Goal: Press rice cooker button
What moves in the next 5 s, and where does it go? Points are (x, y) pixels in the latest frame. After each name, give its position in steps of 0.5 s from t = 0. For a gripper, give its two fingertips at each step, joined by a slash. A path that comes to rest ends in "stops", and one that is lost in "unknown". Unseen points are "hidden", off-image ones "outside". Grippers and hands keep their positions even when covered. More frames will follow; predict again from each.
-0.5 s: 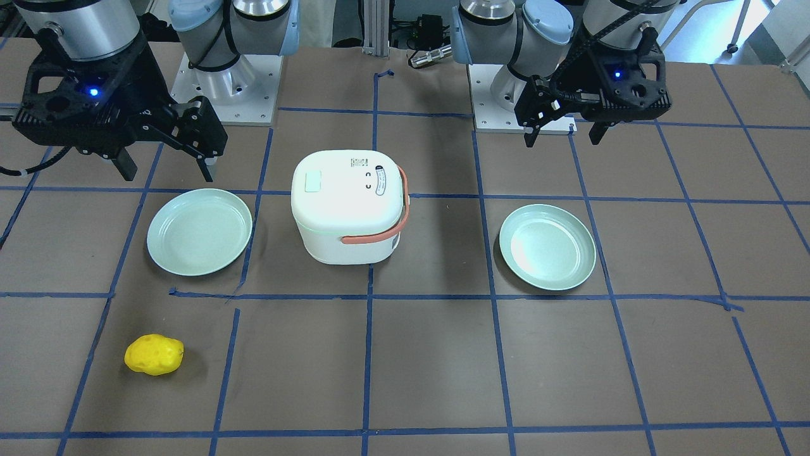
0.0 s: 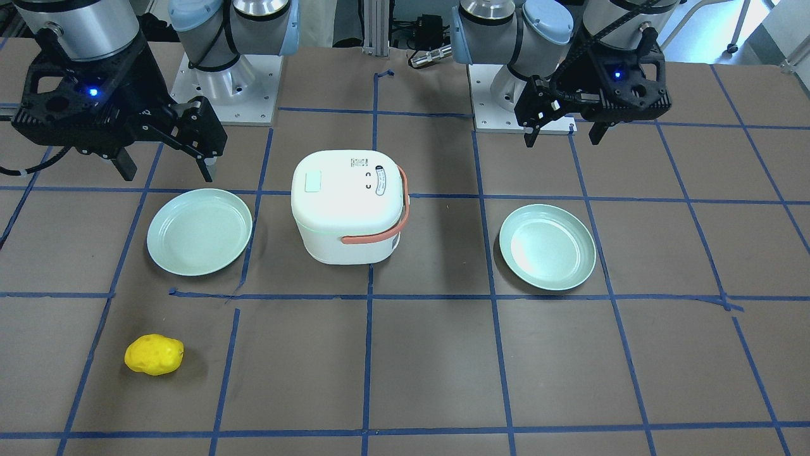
white rice cooker lid: (347, 193) (347, 193) (347, 193) (347, 193) (347, 193) (347, 193) (347, 193) (347, 193) (346, 193) (360, 181) (386, 158)
robot's right gripper: (184, 172)/(98, 167) (184, 172)/(98, 167) (184, 172)/(98, 167) (212, 163)/(142, 160) (275, 173)/(259, 172) (304, 184)/(298, 184) (301, 189)/(299, 189) (293, 191)/(292, 191) (292, 191)/(292, 191) (297, 192)/(276, 190) (256, 187)/(185, 177)

